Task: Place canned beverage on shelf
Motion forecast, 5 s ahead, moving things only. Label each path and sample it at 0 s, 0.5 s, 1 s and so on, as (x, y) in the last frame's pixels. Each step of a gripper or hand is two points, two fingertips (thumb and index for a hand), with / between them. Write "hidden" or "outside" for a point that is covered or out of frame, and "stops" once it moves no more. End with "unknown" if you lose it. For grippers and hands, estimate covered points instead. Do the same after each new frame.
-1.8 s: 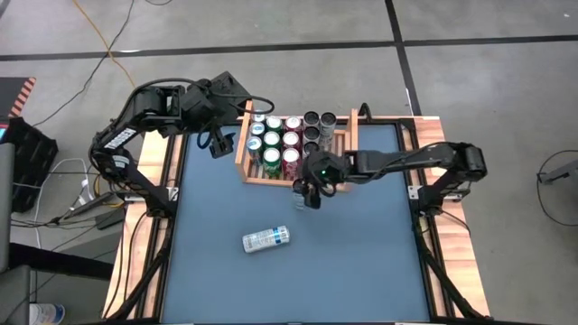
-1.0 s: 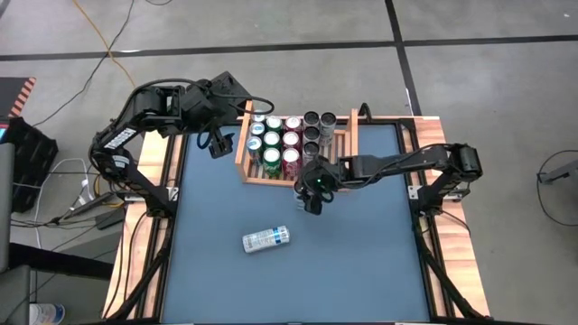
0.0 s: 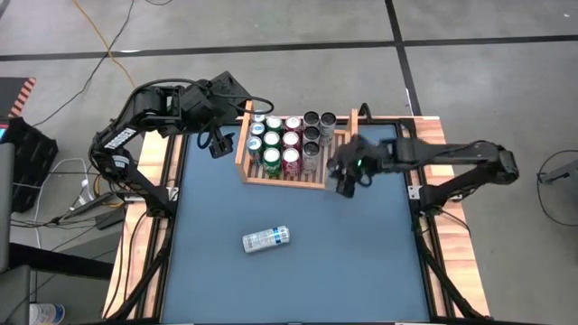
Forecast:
silver can with black lid: (332, 175) (332, 146) stops
robot's left gripper: (226, 105)/(235, 132) (225, 105)/(235, 132) (225, 102)/(236, 129) (225, 102)/(236, 129) (224, 100)/(235, 127) (224, 101)/(235, 128) (224, 101)/(235, 127) (224, 101)/(235, 127) (233, 125)/(241, 150) (236, 180)/(243, 206) (250, 217)/(257, 240)
robot's right gripper: (328, 174)/(333, 161) (329, 145)/(334, 133) (327, 146)/(331, 134) (325, 143)/(329, 131) (325, 146)/(327, 134) (326, 147)/(331, 131) (332, 137)/(338, 121) (337, 144)/(344, 131) (324, 188)/(324, 182) (324, 198)/(325, 187) (326, 200)/(326, 186)

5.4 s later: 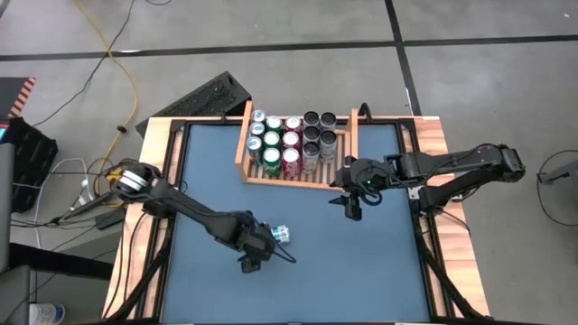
silver can with black lid: (266, 238) (266, 239) (248, 256) (219, 266) (206, 270) (193, 274) (191, 279) (199, 278) stops
robot's left gripper: (255, 234)/(258, 257) (254, 238)/(258, 254) (234, 251)/(237, 265) (209, 261)/(220, 272) (182, 282)/(194, 292) (167, 275)/(178, 285) (183, 283)/(195, 292) (191, 278)/(208, 291) (222, 260)/(237, 271) (252, 218)/(268, 230) (242, 196)/(255, 209)
robot's right gripper: (329, 201)/(329, 187) (331, 202)/(332, 188) (334, 203)/(335, 189) (334, 203)/(335, 189) (334, 203)/(334, 189) (334, 204)/(334, 190) (334, 204)/(334, 190) (334, 204)/(334, 190) (334, 204)/(334, 190) (319, 214)/(318, 199) (276, 239)/(272, 222)

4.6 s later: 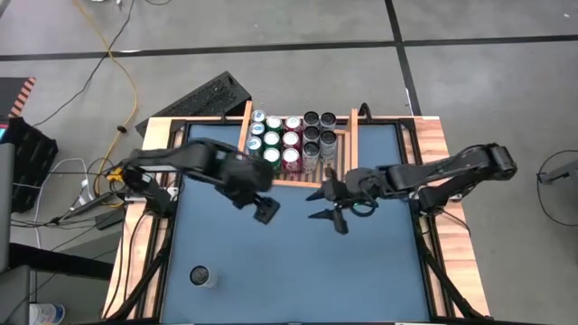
silver can with black lid: (203, 276) (203, 276) (203, 276) (203, 276) (203, 276) (203, 276) (203, 276) (203, 276) (216, 269) (229, 246) (227, 217)
robot's left gripper: (254, 207)/(271, 219) (236, 196)/(247, 211) (217, 207)/(223, 228) (214, 212)/(219, 235) (184, 244)/(192, 265) (147, 267)/(154, 274) (172, 279)/(172, 279) (187, 283)/(187, 283) (207, 285)/(207, 285) (225, 268)/(225, 268) (254, 239)/(254, 239)
robot's right gripper: (310, 216)/(308, 201) (266, 245)/(262, 228) (215, 282)/(210, 255) (205, 281)/(203, 254) (220, 280)/(219, 255) (243, 260)/(241, 243) (255, 232)/(254, 224) (268, 233)/(267, 227) (271, 236)/(270, 229) (278, 239)/(276, 233) (278, 234)/(277, 228)

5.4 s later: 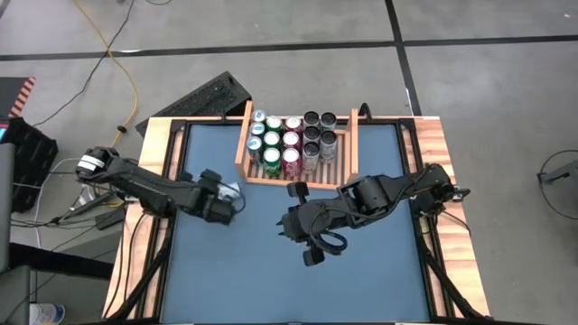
silver can with black lid: (219, 195) (223, 203) (233, 231) (226, 238) (218, 244) (209, 249) (246, 258) (283, 266) (294, 253) (297, 235) (301, 217)
robot's left gripper: (211, 185)/(211, 185) (227, 199)/(227, 199) (223, 214)/(223, 214) (203, 228)/(203, 228) (205, 228)/(205, 228) (199, 243)/(199, 243) (225, 251)/(225, 251) (231, 244)/(231, 244) (233, 243)/(233, 243) (234, 240)/(234, 240) (240, 243)/(240, 243)
robot's right gripper: (279, 232)/(278, 226) (281, 237)/(280, 230) (269, 248)/(267, 242) (256, 280)/(248, 260) (261, 275)/(256, 257) (262, 273)/(257, 253) (262, 274)/(251, 254) (284, 269)/(268, 256) (293, 265)/(281, 254) (302, 227)/(293, 218) (303, 216)/(291, 215)

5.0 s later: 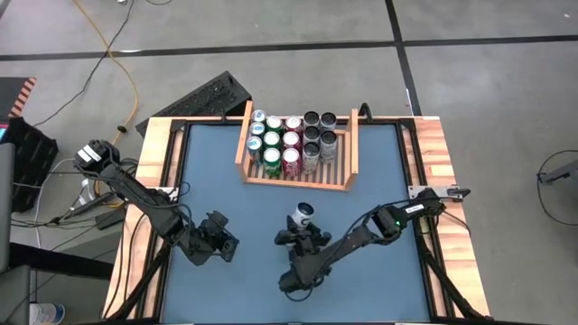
silver can with black lid: (301, 217) (303, 216) (304, 211) (309, 209) (311, 211) (312, 213) (312, 214) (312, 215) (313, 217) (315, 222) (323, 196)
passerby's hand: outside outside outside outside outside outside (432, 97)/(418, 94) (466, 125)/(455, 116) outside outside outside
robot's left gripper: (240, 243)/(240, 243) (258, 236)/(258, 236) (271, 219)/(271, 219) (269, 219)/(269, 219) (270, 226)/(271, 227) (274, 220)/(273, 222) (269, 233)/(264, 238) (266, 243)/(259, 249) (266, 244)/(260, 249) (267, 245)/(263, 251) (268, 242)/(265, 248)
robot's right gripper: (303, 216)/(291, 215) (303, 215)/(292, 216) (305, 210)/(293, 210) (301, 222)/(286, 216) (302, 264)/(299, 243) (299, 247)/(317, 233) (313, 216)/(334, 217) (306, 197)/(323, 207) (307, 202)/(321, 214) (313, 211)/(324, 216) (316, 194)/(329, 190)

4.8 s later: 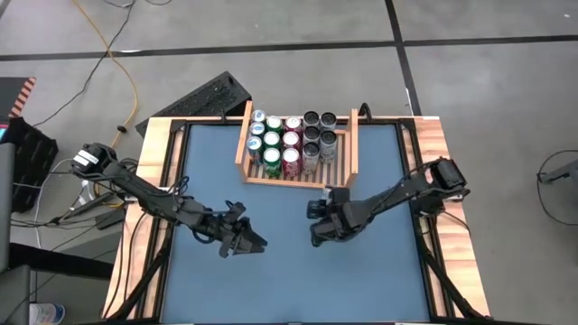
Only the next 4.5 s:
silver can with black lid: (325, 204) (320, 183) (310, 200) (304, 212) (306, 215) stops
robot's left gripper: (267, 245)/(264, 251) (269, 235)/(268, 241) (268, 224)/(270, 231) (267, 224)/(270, 230) (267, 227)/(269, 234) (264, 238)/(265, 246) (264, 230)/(266, 236) (264, 225)/(266, 231) stops
robot's right gripper: (320, 201)/(333, 202) (311, 182)/(324, 176) (301, 192)/(314, 186) (291, 211)/(308, 203) (291, 222)/(308, 208) (306, 226)/(309, 199) (315, 224)/(307, 200) (313, 228)/(300, 205) (315, 228)/(300, 209) (308, 223)/(299, 211)

